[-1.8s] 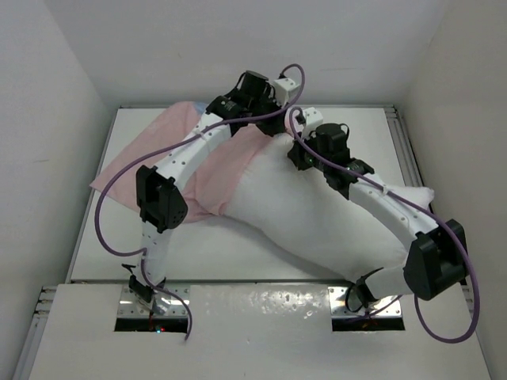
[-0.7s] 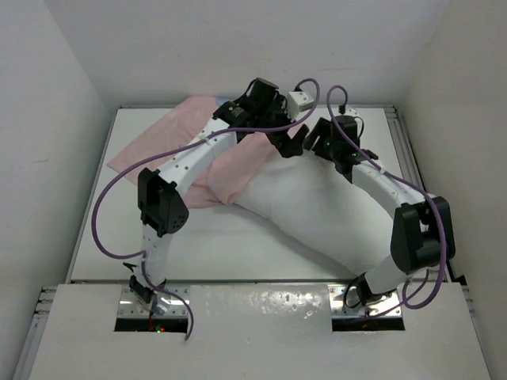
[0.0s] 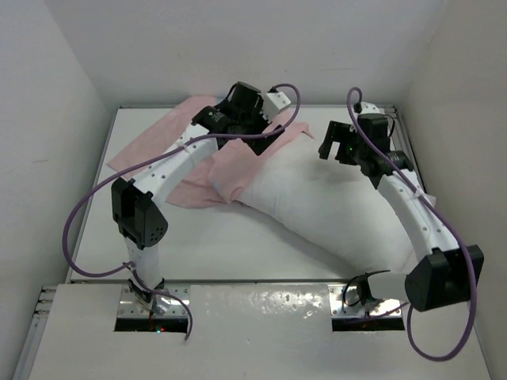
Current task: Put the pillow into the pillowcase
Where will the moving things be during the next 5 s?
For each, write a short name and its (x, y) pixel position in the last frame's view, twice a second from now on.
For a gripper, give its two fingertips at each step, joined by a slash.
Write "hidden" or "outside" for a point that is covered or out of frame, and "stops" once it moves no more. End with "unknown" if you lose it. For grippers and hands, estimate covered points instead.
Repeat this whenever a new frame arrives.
pink and purple pillowcase: (206, 154) (206, 154) (206, 154) (206, 154) (206, 154) (206, 154) (206, 154) (207, 155) (210, 165) (203, 172) (197, 171)
robot's left gripper: (248, 121)/(267, 144) (236, 127)/(255, 150) (237, 121)/(257, 144) (207, 100)/(232, 118) (234, 159)/(251, 178) (236, 166)/(250, 181) (248, 172)/(255, 180) (258, 169)/(258, 170) (276, 167)/(276, 168) (264, 168)/(269, 188) (267, 126)/(283, 144)
robot's right gripper: (321, 149)/(349, 154) (326, 161)/(355, 164) (322, 154)/(349, 157) (335, 144)/(364, 144) (304, 187)/(329, 182) (286, 179)/(314, 168) (283, 176)/(305, 173) (291, 171)/(292, 171) (309, 147)/(310, 148) (291, 162)/(310, 172) (304, 126)/(328, 131)

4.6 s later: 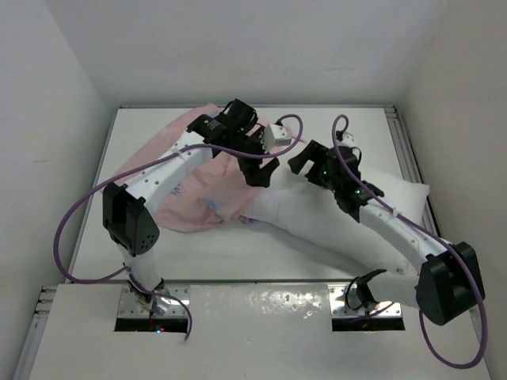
white pillow: (327, 203) (322, 202) (321, 204) (320, 207) (329, 204) (336, 200) stops
pink and purple pillowcase: (202, 172) (196, 171) (196, 172) (198, 174) (214, 163) (223, 158) stops
robot's left gripper: (263, 164)/(269, 185) (268, 130)/(284, 147) (280, 153)/(281, 154) (287, 145)/(288, 145) (303, 156)/(303, 157) (280, 141)/(292, 166) (246, 166)/(252, 176) (249, 171)/(259, 190) (254, 167)/(264, 186) (241, 162)/(251, 184) (233, 163)/(245, 187)
robot's right gripper: (291, 160)/(312, 170) (300, 126)/(324, 129) (294, 161)/(298, 161) (290, 163)/(291, 163) (306, 145)/(307, 146) (326, 140)/(346, 156) (335, 153)/(346, 155) (326, 175)/(356, 177) (332, 191)/(363, 194) (330, 202)/(360, 202) (329, 211)/(359, 209)

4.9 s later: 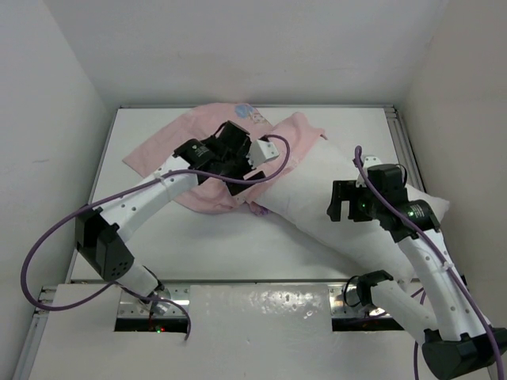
robot's left gripper: (233, 162)/(245, 186) (238, 166)/(249, 191) (236, 172)/(250, 197) (209, 162)/(226, 188) (233, 165)/(247, 192) (259, 182)/(271, 207) (258, 187)/(267, 207) (263, 195)/(264, 197) (266, 189)/(267, 190) (268, 176)/(276, 189) (274, 184)/(275, 185)
robot's right gripper: (329, 211)/(359, 209) (331, 209)/(361, 209) (327, 205)/(356, 206) (341, 199)/(373, 199) (339, 214)/(370, 217) (341, 214)/(373, 217) (334, 200)/(366, 198) (334, 204)/(366, 199) (302, 196)/(328, 182) (302, 190)/(329, 180) (305, 192)/(306, 192)

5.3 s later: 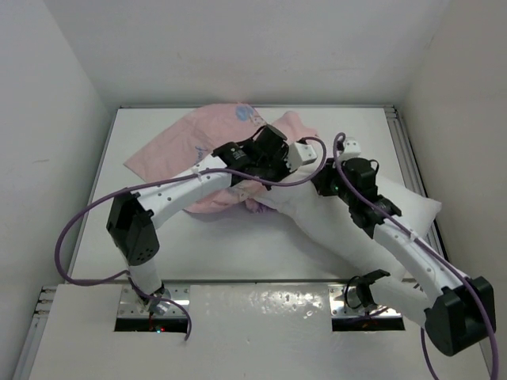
white pillow: (341, 200) (345, 201) (345, 201) (344, 202) (343, 201) (338, 200) (335, 205) (331, 210) (335, 211) stops
pink and purple pillowcase: (222, 156) (227, 164) (227, 166) (225, 167) (223, 169) (218, 170) (217, 171) (216, 172) (224, 174) (227, 170) (229, 171)
robot's left gripper: (282, 180)/(282, 181) (287, 179)/(287, 181) (282, 185)/(282, 186) (293, 183)/(293, 185) (287, 174)/(293, 193) (284, 127)/(300, 147) (295, 152)/(296, 154) (301, 152)/(302, 153) (318, 169)/(318, 170) (321, 167)/(321, 168) (315, 163)/(315, 164)
robot's right gripper: (311, 176)/(312, 176) (328, 170)/(329, 171) (323, 173)/(324, 174) (323, 168)/(324, 169) (304, 171)/(323, 180) (329, 138)/(357, 145) (316, 164)/(328, 165) (313, 170)/(314, 170) (317, 164)/(318, 164) (328, 158)/(329, 159) (317, 165)/(318, 165)

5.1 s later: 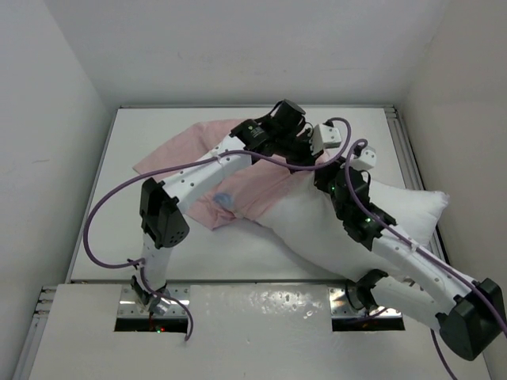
white pillow: (338, 212) (345, 201) (345, 197) (345, 193) (343, 189) (324, 192) (314, 194) (312, 190) (307, 181) (306, 179) (295, 187)
pink and purple pillowcase: (230, 171) (228, 158) (228, 154) (235, 154) (240, 159) (222, 226) (224, 225) (217, 217) (209, 175) (228, 124) (223, 132)
robot's left gripper: (315, 169)/(316, 170) (292, 129)/(304, 156) (258, 187)/(265, 200) (264, 188)/(265, 190) (288, 173)/(288, 174) (287, 188)/(286, 215) (252, 142)/(272, 162) (258, 172)/(259, 173) (262, 106)/(263, 107) (245, 163)/(246, 165) (231, 156)/(237, 163)
robot's right gripper: (317, 164)/(318, 165) (324, 133)/(348, 148) (320, 170)/(349, 175) (322, 194)/(336, 196) (330, 173)/(331, 173) (308, 194)/(309, 195) (329, 129)/(357, 141) (317, 158)/(319, 159) (314, 148)/(315, 148) (286, 167)/(317, 159) (271, 150)/(296, 144)

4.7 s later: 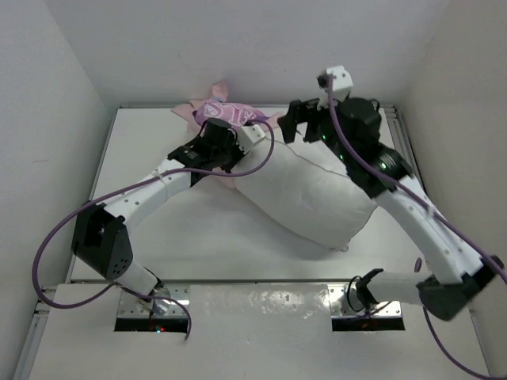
white pillow: (301, 183) (289, 191) (282, 196) (286, 200) (290, 203) (288, 222) (277, 242) (273, 244) (257, 245) (266, 217) (264, 219)
pink and purple pillowcase: (224, 129) (223, 134) (224, 135) (229, 140) (233, 145) (236, 153) (222, 177) (220, 178) (211, 179) (216, 166) (218, 170)
robot's left gripper: (238, 157)/(239, 158) (224, 142)/(242, 164) (223, 135)/(243, 155) (225, 137)/(237, 150) (275, 153)/(275, 154) (227, 192)/(227, 219) (232, 164)/(242, 191) (276, 181)/(283, 203) (269, 199)/(270, 201) (278, 171)/(278, 173) (267, 131)/(267, 132)
robot's right gripper: (281, 119)/(313, 111) (260, 161)/(283, 153) (257, 169)/(273, 164) (259, 171)/(264, 169) (268, 159)/(273, 158) (236, 201)/(258, 191) (281, 195)/(301, 188) (289, 210)/(309, 209) (268, 219)/(268, 219) (269, 157)/(270, 157) (277, 160)/(278, 160)

